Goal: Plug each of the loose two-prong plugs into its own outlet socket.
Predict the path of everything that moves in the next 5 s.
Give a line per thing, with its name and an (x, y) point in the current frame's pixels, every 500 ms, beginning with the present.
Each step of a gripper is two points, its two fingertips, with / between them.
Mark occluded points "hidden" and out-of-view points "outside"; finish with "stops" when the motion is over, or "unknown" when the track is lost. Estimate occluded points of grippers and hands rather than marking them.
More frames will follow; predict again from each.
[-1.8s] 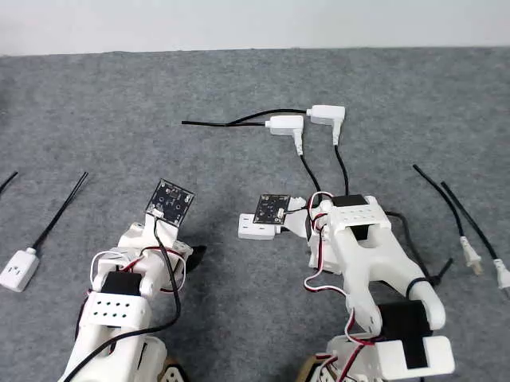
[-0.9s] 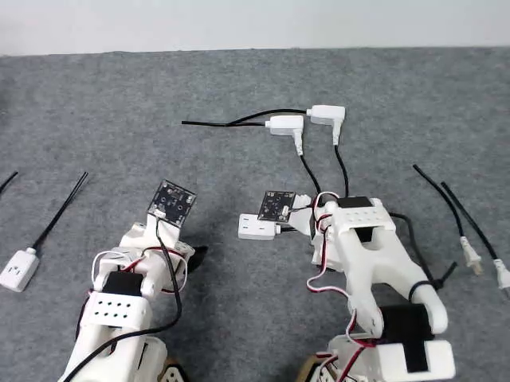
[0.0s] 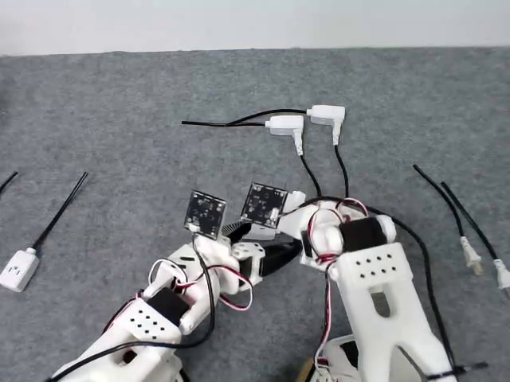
left gripper: (251, 224)/(301, 245) (249, 217)/(296, 243) (249, 216)/(295, 242) (250, 215)/(294, 242) (250, 214)/(293, 241) (249, 214)/(292, 239) (247, 212)/(291, 238) (244, 211)/(289, 236) (242, 214)/(288, 236) (222, 209)/(271, 222) (161, 207)/(210, 200)
right gripper: (321, 242)/(328, 231) (319, 247)/(326, 236) (318, 249)/(326, 239) (317, 251)/(325, 241) (316, 252)/(325, 242) (315, 249)/(324, 240) (315, 246)/(323, 236) (314, 242)/(323, 233) (315, 241)/(324, 232) (316, 239)/(326, 230) (286, 224)/(293, 213)

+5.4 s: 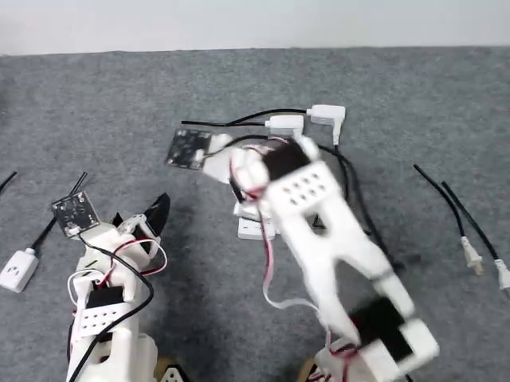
white outlet socket with black cord: (258, 227) (258, 227) (258, 227) (257, 227) (256, 227) (257, 229) (258, 232) (262, 227) (268, 215) (282, 193) (298, 167)
right gripper: (256, 209)/(259, 197) (253, 215)/(255, 203) (251, 222)/(250, 209) (248, 227)/(246, 214) (246, 231)/(244, 218) (247, 235)/(245, 222) (248, 238)/(246, 225) (252, 232)/(249, 219) (256, 221)/(254, 208) (272, 195)/(273, 183) (290, 166)/(295, 155)

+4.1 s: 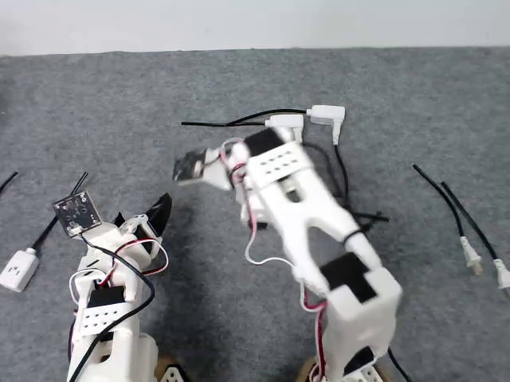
white outlet socket with black cord: (269, 213) (285, 188) (301, 162) (317, 136) (319, 143) stops
left gripper: (120, 212)/(168, 193) (120, 212)/(168, 193) (120, 212)/(168, 193) (120, 212)/(168, 193) (120, 212)/(168, 193) (116, 213)/(164, 194) (110, 227)/(161, 220) (73, 246)/(118, 253) (12, 254)/(43, 272) (0, 257)/(33, 278) (6, 262)/(32, 277)
right gripper: (257, 219)/(255, 206) (275, 189)/(277, 177) (294, 160)/(299, 149) (312, 131)/(321, 120) (326, 126)/(357, 93) (354, 147)/(387, 117) (353, 198)/(385, 177) (337, 241)/(371, 225) (331, 255)/(367, 242) stops

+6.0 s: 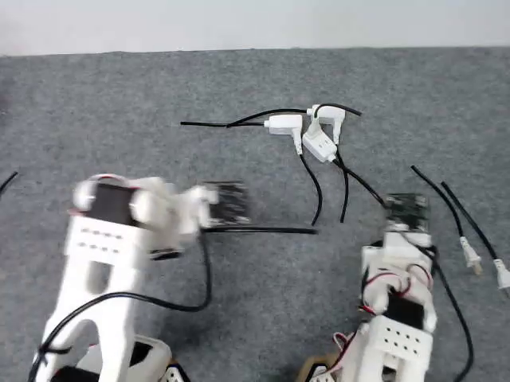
white outlet socket with black cord: (177, 236) (252, 237) (257, 240) (259, 244) (260, 249) (255, 249) (246, 244) (245, 244) (245, 244) (245, 246) (244, 240)
left gripper: (177, 222)/(177, 252) (254, 224)/(252, 252) (254, 227)/(258, 252) (254, 232)/(260, 262) (254, 237)/(262, 272) (248, 235)/(260, 276) (239, 228)/(253, 269) (234, 218)/(248, 256) (243, 208)/(256, 244) (241, 213)/(256, 249) (232, 210)/(249, 246)
right gripper: (387, 237)/(435, 247) (402, 228)/(453, 240) (403, 228)/(455, 240) (401, 228)/(454, 239) (399, 229)/(453, 238) (397, 229)/(452, 237) (397, 229)/(451, 237) (395, 228)/(449, 236) (392, 228)/(447, 233) (391, 229)/(445, 235) (387, 230)/(442, 234)

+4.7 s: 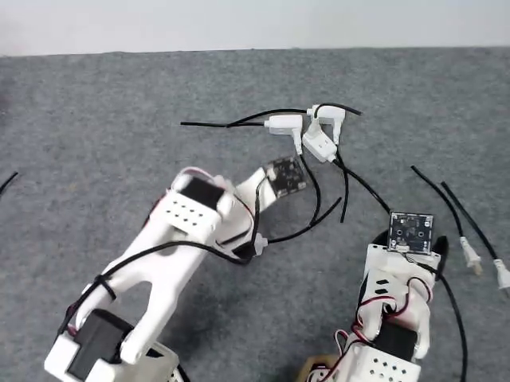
white outlet socket with black cord: (245, 247) (243, 235) (242, 228) (241, 224) (241, 221) (241, 222) (242, 227) (250, 249) (252, 262) stops
left gripper: (233, 217)/(250, 253) (231, 206)/(248, 241) (229, 200)/(246, 234) (227, 197)/(243, 230) (226, 197)/(240, 230) (230, 204)/(238, 241) (235, 213)/(240, 245) (247, 236)/(244, 262) (248, 248)/(247, 276) (245, 240)/(253, 273) (245, 221)/(262, 253)
right gripper: (390, 229)/(445, 236) (385, 230)/(441, 233) (381, 230)/(438, 231) (379, 231)/(435, 231) stops

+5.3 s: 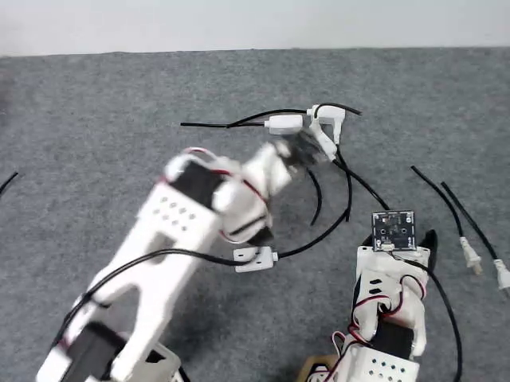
white two-prong plug with black cord: (471, 255) (471, 255) (471, 255) (471, 255) (470, 255) (469, 255) (472, 257) (468, 260) (448, 266) (415, 259) (382, 252)
left gripper: (245, 210)/(267, 240) (147, 219)/(181, 232) (143, 249)/(173, 258) (143, 247)/(173, 255) (146, 247)/(175, 254) (147, 246)/(177, 253) stops
right gripper: (375, 232)/(433, 230) (377, 241)/(435, 237) (406, 238)/(465, 232) (453, 213)/(504, 215) (456, 235)/(497, 234) (459, 253)/(489, 250) (465, 255)/(480, 251) (462, 258)/(474, 253) (440, 264)/(452, 258) (411, 255)/(421, 256) (382, 245)/(389, 254)

